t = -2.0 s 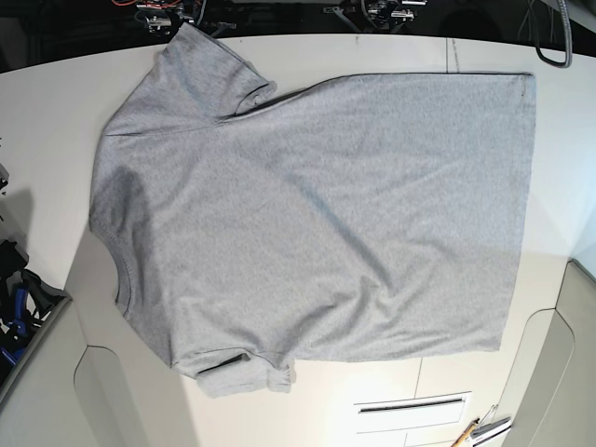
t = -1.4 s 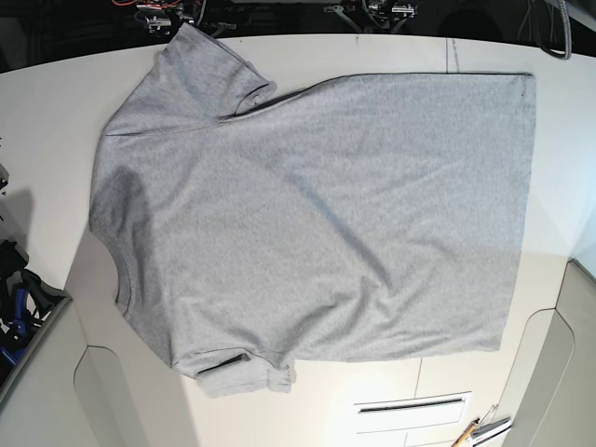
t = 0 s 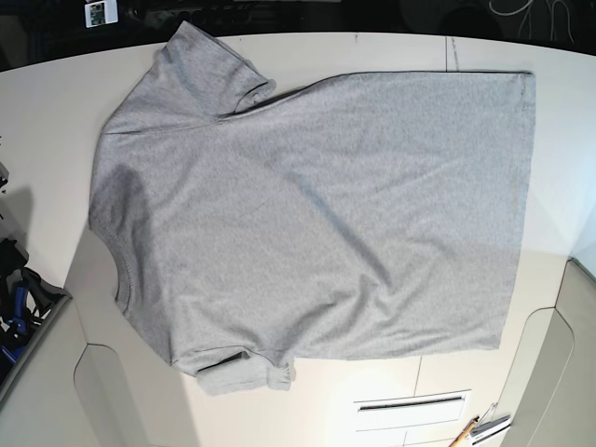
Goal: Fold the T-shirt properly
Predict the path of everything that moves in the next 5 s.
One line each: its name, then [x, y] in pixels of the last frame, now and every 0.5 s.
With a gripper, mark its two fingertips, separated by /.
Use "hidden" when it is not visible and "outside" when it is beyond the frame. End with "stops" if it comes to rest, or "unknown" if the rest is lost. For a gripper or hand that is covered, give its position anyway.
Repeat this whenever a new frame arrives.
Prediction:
grey T-shirt: [298, 212] [298, 212] [298, 212] [298, 212] [298, 212] [299, 212] [299, 212] [299, 212] [299, 211] [300, 207] [300, 175]
robot's left gripper: outside [512, 21]/[512, 21] [507, 32]/[496, 29] [509, 56]/[497, 52] [512, 63]/[500, 59] [519, 72]/[507, 68] [566, 121]/[548, 120] [555, 95]/[546, 102] [516, 94]/[506, 98] [512, 91]/[510, 91] [553, 66]/[552, 66]
robot's right gripper: [128, 17]/[128, 17] [59, 105]/[59, 105] [67, 124]/[59, 117] [71, 155]/[52, 141] [108, 148]/[92, 135] [123, 139]/[122, 138] [124, 138]/[123, 137] [126, 138]/[125, 137] [126, 137]/[126, 137] [126, 133]/[126, 133] [92, 90]/[91, 90]

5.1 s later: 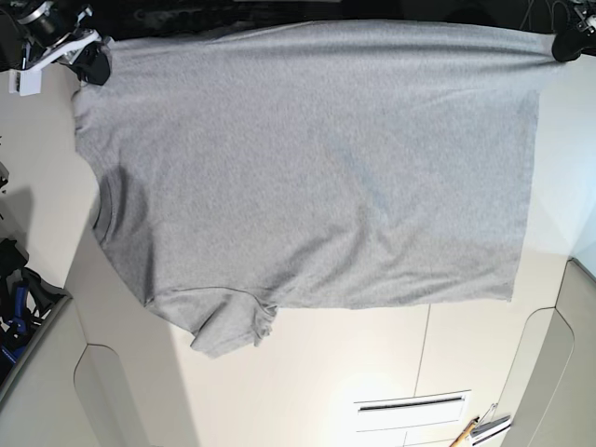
grey T-shirt: [300, 168] [294, 195] [294, 197] [294, 197] [295, 198] [296, 200] [298, 203] [298, 203] [298, 203] [298, 201] [295, 182]
robot's left gripper: [557, 63]/[556, 63] [537, 129]/[535, 129] [538, 136]/[534, 135] [579, 146]/[562, 146] [588, 153]/[571, 153] [587, 152]/[570, 152] [587, 152]/[570, 151] [587, 152]/[570, 151] [582, 156]/[567, 156] [515, 140]/[514, 140] [509, 96]/[508, 96]
robot's right gripper: [89, 79]/[88, 79] [107, 151]/[106, 151] [121, 168]/[120, 168] [88, 156]/[65, 152] [136, 82]/[118, 77] [180, 71]/[173, 71] [186, 158]/[185, 158] [225, 231]/[216, 234] [188, 224]/[162, 230] [136, 179]/[136, 179] [134, 116]/[133, 116]

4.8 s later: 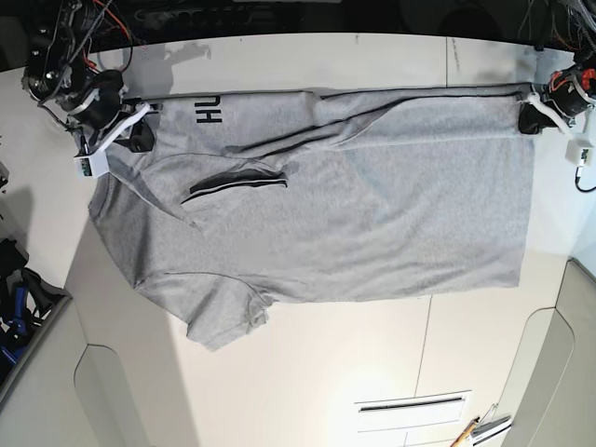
grey T-shirt: [298, 198] [291, 156] [287, 150] [287, 150] [287, 150] [288, 150] [288, 150] [289, 150] [291, 134] [293, 114] [293, 110]
robot's left gripper: [506, 118]/[505, 118] [507, 81]/[506, 81] [506, 87]/[498, 84] [546, 123]/[529, 117] [547, 126]/[529, 120] [560, 196]/[542, 194] [511, 260]/[492, 266] [491, 259]/[490, 259] [538, 243]/[537, 244] [542, 168]/[541, 168] [550, 176]/[540, 178]
robot's right gripper: [140, 137]/[140, 137] [117, 90]/[117, 90] [98, 122]/[97, 122] [55, 230]/[31, 230] [114, 241]/[95, 238] [129, 234]/[127, 234] [129, 233]/[128, 233] [130, 233]/[129, 233] [104, 230]/[103, 231] [102, 155]/[100, 156] [106, 194]/[85, 202]

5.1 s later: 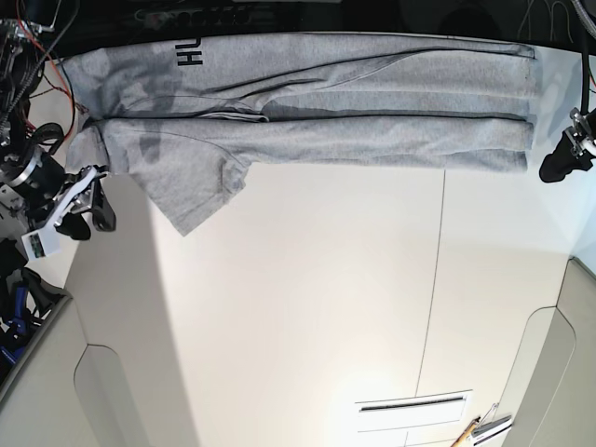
grey T-shirt: [293, 110] [293, 110] [295, 108] [301, 102] [301, 102] [301, 102] [301, 102] [300, 102] [301, 102] [298, 101] [273, 101]
robot's left gripper: [550, 178]/[540, 180] [550, 178]/[540, 180] [550, 178]/[540, 180] [550, 177]/[540, 179] [553, 167]/[543, 169] [541, 114]/[530, 119] [533, 123]/[522, 129] [502, 132]/[489, 135] [511, 128]/[508, 129] [510, 137]/[509, 137] [406, 139]/[404, 138]
robot's right gripper: [104, 223]/[83, 230] [183, 229]/[159, 235] [190, 224]/[189, 225] [236, 108]/[235, 109] [255, 91]/[227, 113] [159, 152]/[128, 165] [116, 150]/[88, 156] [117, 150]/[88, 156] [117, 150]/[88, 156] [113, 149]/[84, 155] [95, 146]/[66, 149]

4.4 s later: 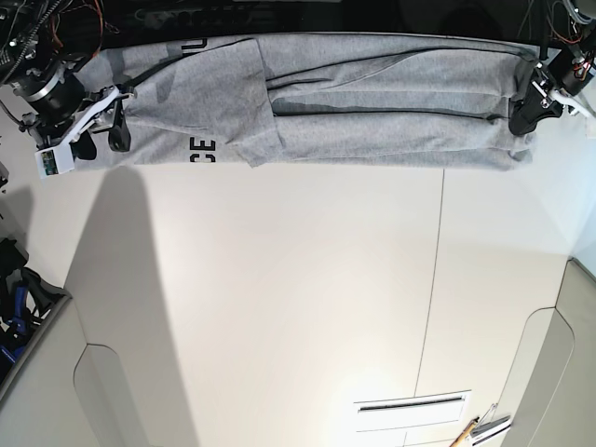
grey T-shirt: [304, 102] [278, 101] [252, 101] [241, 100] stops
robot's left gripper: [513, 136]/[512, 137] [436, 140]/[434, 139] [315, 132]/[314, 130] [293, 123]/[282, 109] [331, 130]/[317, 115] [351, 114]/[334, 100] [311, 95]/[298, 79] [277, 88]/[264, 65] [355, 116]/[335, 97] [341, 108]/[323, 92] [311, 87]/[309, 85]
robot's right gripper: [116, 150]/[88, 156] [95, 146]/[66, 149] stops

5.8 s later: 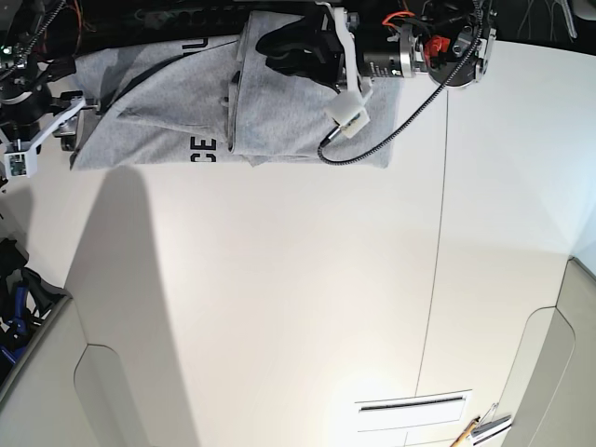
grey T-shirt: [241, 95] [241, 95] [241, 95] [245, 95] [260, 97] [278, 99] [312, 97] [329, 97] stops
robot's left gripper: [267, 63]/[257, 43] [277, 81]/[266, 61] [278, 81]/[267, 61] [278, 81]/[267, 61] [376, 120]/[367, 112] [403, 103]/[402, 103] stops
robot's right gripper: [64, 149]/[35, 150] [89, 129]/[67, 126] [89, 135]/[66, 130] [118, 132]/[96, 128] [109, 127]/[107, 126] [139, 157]/[136, 157] [290, 137]/[287, 139] [332, 131]/[329, 133] [363, 137]/[359, 140] [399, 116]/[374, 142] [234, 164]/[234, 164]

